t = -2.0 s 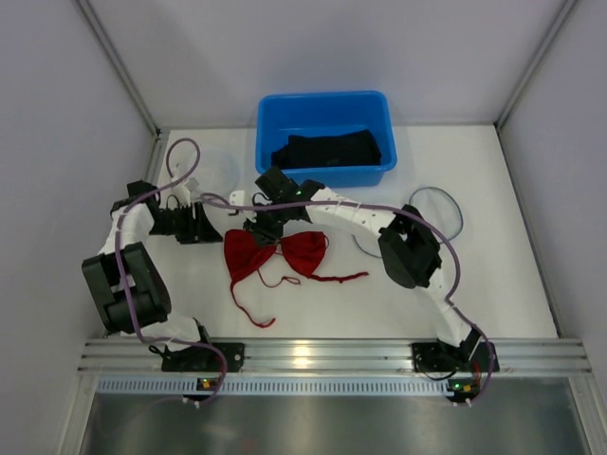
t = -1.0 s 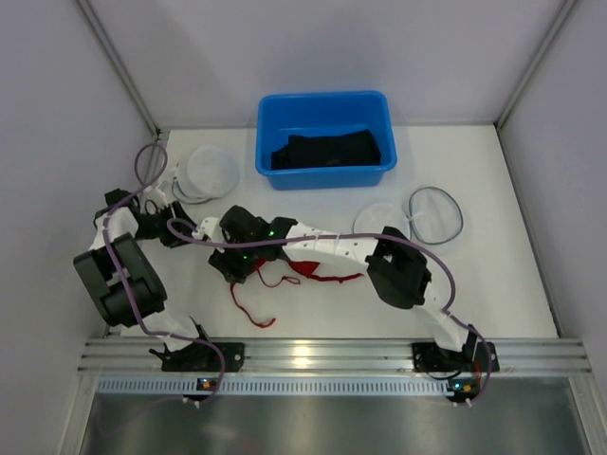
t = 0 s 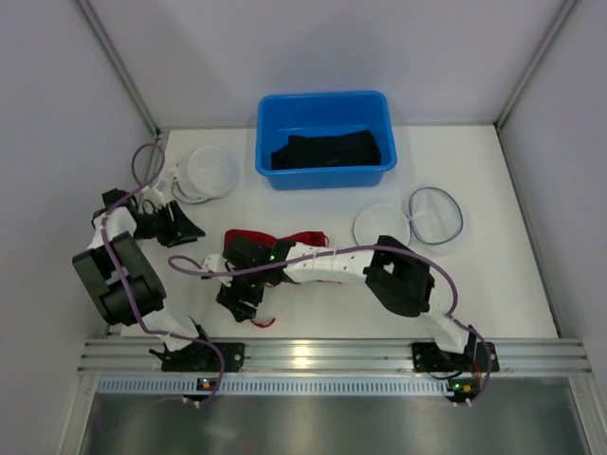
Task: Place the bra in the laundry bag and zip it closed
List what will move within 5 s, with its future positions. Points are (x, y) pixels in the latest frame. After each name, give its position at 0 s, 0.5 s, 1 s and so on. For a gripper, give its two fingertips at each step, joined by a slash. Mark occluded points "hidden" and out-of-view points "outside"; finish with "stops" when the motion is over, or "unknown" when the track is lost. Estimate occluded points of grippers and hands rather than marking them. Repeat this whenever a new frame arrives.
robot's left gripper: (197, 238)/(204, 233) (195, 237)/(203, 232) (196, 237)/(204, 232) (203, 233)/(209, 231) (250, 259)/(251, 264) (274, 293)/(272, 302) (284, 274)/(282, 283) (282, 278)/(279, 288) (291, 268)/(289, 280) (292, 281)/(289, 292) (281, 296)/(281, 296)
robot's right gripper: (238, 321)/(241, 302) (242, 312)/(245, 299) (241, 309)/(241, 309) (246, 237)/(246, 237) (260, 231)/(260, 230) (263, 233)/(263, 233) (264, 233)/(264, 232) (266, 232)/(266, 232) (267, 231)/(267, 230) (271, 231)/(271, 231) (272, 236)/(272, 236)

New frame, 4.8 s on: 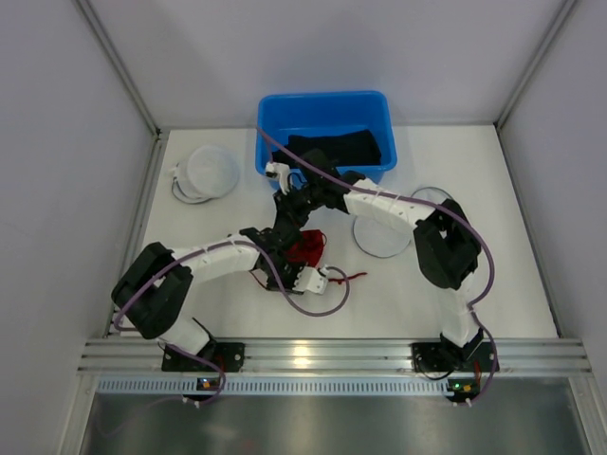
red bra: (285, 252) (285, 252) (283, 254) (280, 256) (277, 258) stops
robot's left gripper: (292, 289)/(289, 294) (268, 288)/(268, 288) (225, 253)/(225, 253) (209, 228)/(209, 228) (205, 213)/(205, 213) (210, 228)/(210, 228) (210, 230)/(210, 230) (210, 229)/(210, 229) (210, 230)/(210, 230) (204, 211)/(214, 215) (275, 245)/(278, 253)
robot's right gripper: (272, 235)/(273, 235) (275, 240)/(275, 240) (287, 255)/(287, 255) (261, 265)/(261, 265) (249, 267)/(249, 266) (258, 265)/(258, 265) (257, 269)/(256, 268) (260, 254)/(259, 253) (265, 268)/(246, 246) (261, 240)/(255, 202) (337, 239)/(351, 218)

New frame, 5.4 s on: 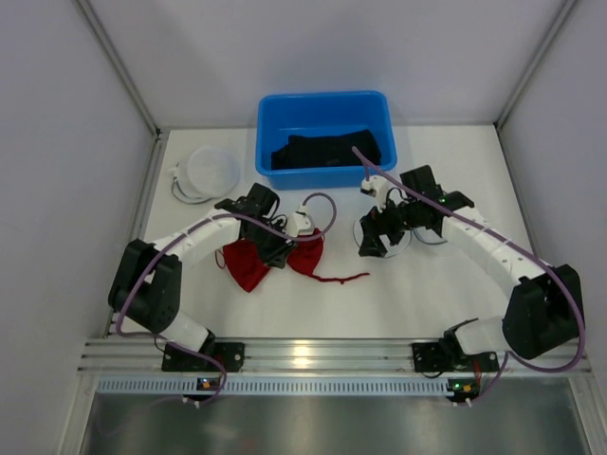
robot's left gripper: (282, 261)/(284, 267) (282, 263)/(282, 263) (275, 250)/(278, 257) (278, 260)/(280, 263) (272, 249)/(272, 249) (247, 251)/(250, 254) (247, 248)/(254, 255) (239, 235)/(247, 241) (238, 230)/(250, 237) (229, 231)/(248, 239) (222, 237)/(242, 245)
robot's right gripper: (360, 253)/(373, 234) (367, 271)/(377, 254) (366, 285)/(374, 263) (366, 286)/(375, 264) (367, 286)/(375, 264) (366, 298)/(371, 274) (367, 286)/(369, 261) (360, 286)/(360, 286) (328, 309)/(328, 309) (293, 272)/(293, 272) (289, 247)/(290, 247)

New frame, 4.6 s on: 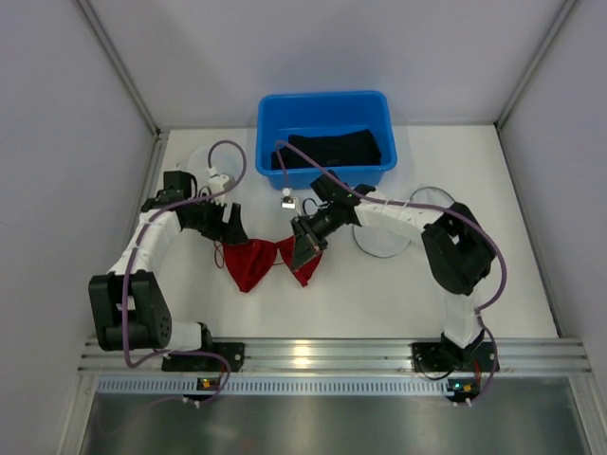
robot's left gripper: (228, 232)/(247, 240) (219, 238)/(240, 244) (197, 235)/(221, 236) (198, 228)/(217, 227) (197, 226)/(217, 224) (197, 228)/(218, 225) (197, 228)/(218, 225) (197, 228)/(218, 225) (197, 228)/(218, 225) (197, 229)/(218, 227) (198, 234)/(219, 231)
robot's right gripper: (291, 269)/(292, 269) (289, 245)/(291, 246) (282, 236)/(293, 240) (286, 227)/(295, 225) (274, 268)/(279, 259) (273, 268)/(279, 259) (276, 265)/(278, 262) (272, 259)/(273, 257) (276, 258)/(278, 256) (284, 259)/(284, 259) (297, 241)/(297, 241)

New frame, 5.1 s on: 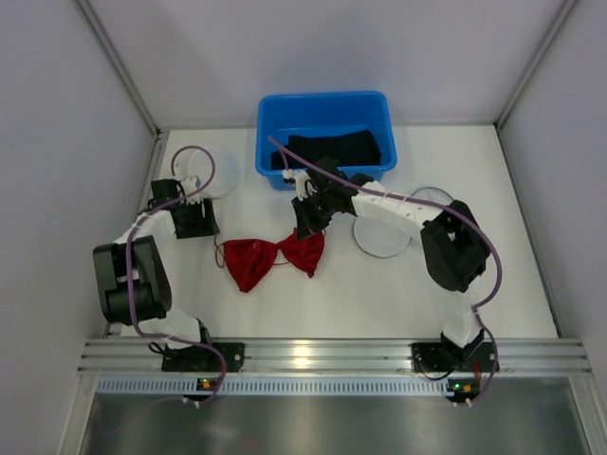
robot's left gripper: (199, 234)/(218, 231) (199, 227)/(218, 226) (206, 227)/(206, 227) (203, 205)/(203, 205) (236, 206)/(236, 206) (273, 209)/(273, 209) (302, 215)/(302, 215) (300, 214)/(311, 226) (211, 209)/(225, 212) (206, 250)/(218, 252) (213, 256)/(222, 256)
robot's right gripper: (298, 238)/(299, 238) (302, 247)/(302, 247) (301, 246)/(304, 245) (295, 245)/(308, 239) (284, 238)/(302, 231) (287, 212)/(305, 209) (331, 192)/(349, 196) (331, 211)/(348, 214) (321, 236)/(331, 238) (304, 267)/(316, 268) (310, 261)/(324, 261)

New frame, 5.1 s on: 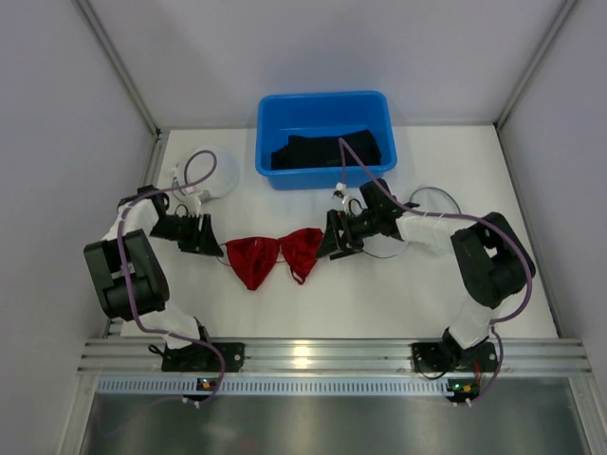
red bra: (275, 257) (275, 256) (275, 255) (275, 252) (273, 251) (272, 252) (272, 251) (276, 249) (282, 252) (294, 265) (301, 272)
robot's left gripper: (215, 254)/(223, 254) (226, 251)/(227, 251) (229, 240)/(229, 240) (238, 233)/(240, 233) (220, 238)/(229, 236) (219, 260)/(229, 262) (229, 253)/(235, 253) (235, 244)/(235, 244) (245, 240)/(245, 240) (262, 244)/(262, 244) (274, 264)/(274, 264)
robot's right gripper: (316, 256)/(330, 257) (320, 246)/(334, 249) (314, 238)/(326, 240) (308, 239)/(317, 240) (314, 251)/(320, 252) (303, 264)/(308, 265) (300, 266)/(313, 267) (309, 250)/(322, 252) (300, 244)/(311, 255) (305, 241)/(318, 255) (313, 234)/(328, 248)

